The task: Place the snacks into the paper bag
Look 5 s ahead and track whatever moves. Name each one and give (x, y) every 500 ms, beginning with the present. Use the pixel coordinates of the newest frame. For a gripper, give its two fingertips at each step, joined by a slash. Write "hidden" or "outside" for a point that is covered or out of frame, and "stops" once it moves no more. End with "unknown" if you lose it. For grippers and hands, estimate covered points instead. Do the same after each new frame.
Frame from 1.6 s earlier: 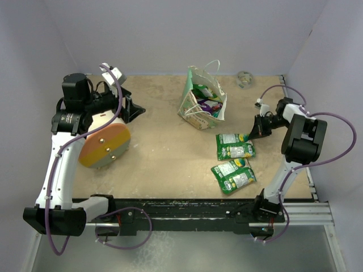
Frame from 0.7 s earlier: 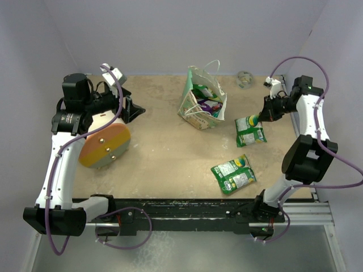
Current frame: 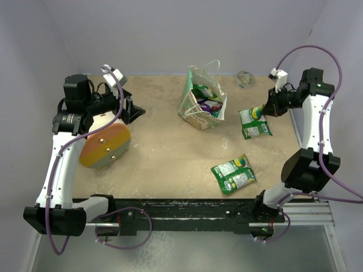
green snack packet: (255, 122) (244, 106) (233, 92) (224, 88) (219, 88) (219, 82) (216, 77) (209, 79) (208, 85) (209, 90) (209, 92)
robot's right gripper: (261, 112)/(261, 112) (261, 95)/(261, 95) (247, 77)/(247, 77) (231, 70)/(231, 70) (223, 74)/(223, 74) (222, 68)/(222, 68) (218, 61)/(218, 61) (212, 59)/(212, 59) (210, 61)/(210, 61) (203, 72)/(203, 72) (202, 82)/(202, 82)

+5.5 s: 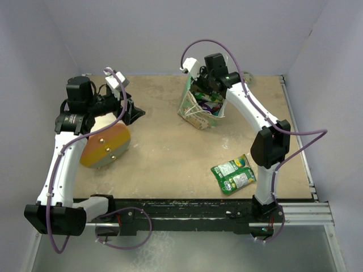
green snack packet: (234, 175) (234, 175) (234, 175) (234, 175) (234, 175) (234, 175) (235, 175) (237, 175) (234, 171) (223, 165) (217, 162)
robot's left gripper: (132, 96)/(145, 111) (132, 96)/(145, 111) (131, 96)/(144, 111) (124, 93)/(140, 108) (118, 94)/(135, 106) stops
robot's right gripper: (203, 86)/(203, 85) (200, 90)/(204, 85) (207, 86)/(216, 73) (222, 117)/(231, 102) (228, 161)/(233, 148) (216, 173)/(217, 159) (216, 174)/(217, 162) (216, 168)/(216, 167) (214, 163)/(214, 163) (200, 149)/(200, 148) (200, 155)/(202, 144)

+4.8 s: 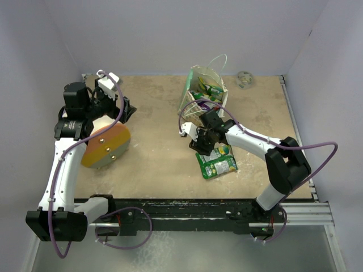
green snack packet: (217, 162) (217, 162) (218, 162) (217, 158) (206, 147) (198, 139) (196, 121) (201, 102) (204, 91) (210, 84) (211, 85)
robot's right gripper: (200, 154)/(202, 145) (200, 158)/(202, 148) (202, 156)/(202, 154) (202, 148)/(202, 148) (204, 136)/(204, 136) (198, 125)/(198, 125) (199, 108)/(199, 108) (207, 84)/(207, 84) (217, 66)/(217, 66) (219, 67)/(219, 67) (219, 69)/(219, 69)

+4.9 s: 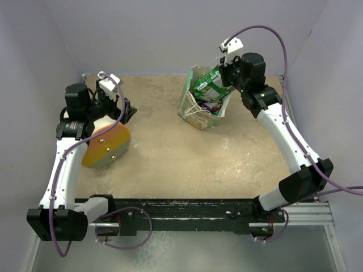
green snack packet: (213, 85) (205, 85) (202, 85) (201, 86) (205, 91) (207, 92) (208, 93) (207, 95) stops
robot's right gripper: (220, 69)/(220, 69) (212, 70)/(212, 70) (210, 70)/(210, 70) (207, 71)/(207, 71) (210, 75)/(210, 75) (213, 78)/(213, 78) (211, 78)/(219, 76) (200, 90)/(214, 79) (200, 96)/(211, 83) (206, 93)/(211, 88) (203, 94)/(208, 89)

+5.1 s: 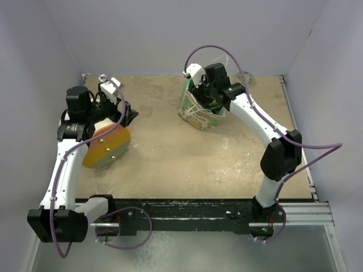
green snack packet: (208, 97) (208, 94) (209, 92) (209, 90) (209, 99) stops
robot's left gripper: (122, 100)/(138, 112) (122, 100)/(138, 113) (122, 100)/(138, 113) (122, 100)/(138, 113) (122, 101)/(138, 114) (122, 101)/(138, 114) (121, 101)/(137, 113) (99, 90)/(121, 99) (80, 88)/(107, 96) (76, 100)/(104, 108) (84, 96)/(110, 103)
robot's right gripper: (200, 99)/(206, 91) (207, 93)/(208, 91) (212, 88)/(212, 87) (210, 89)/(210, 88) (201, 100)/(201, 100) (200, 102)/(205, 97) (210, 91)/(218, 83) (244, 94)/(266, 84) (260, 103)/(286, 97) (261, 105)/(288, 99) (262, 101)/(288, 94)

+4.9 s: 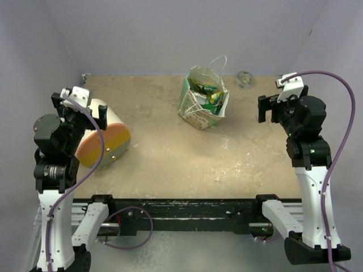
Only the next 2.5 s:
robot's left gripper: (79, 97)/(106, 105) (87, 100)/(112, 107) (85, 107)/(110, 114) (87, 109)/(112, 115) stops
robot's right gripper: (260, 104)/(286, 97) (262, 105)/(288, 97) (261, 112)/(287, 104) (261, 111)/(287, 103) stops

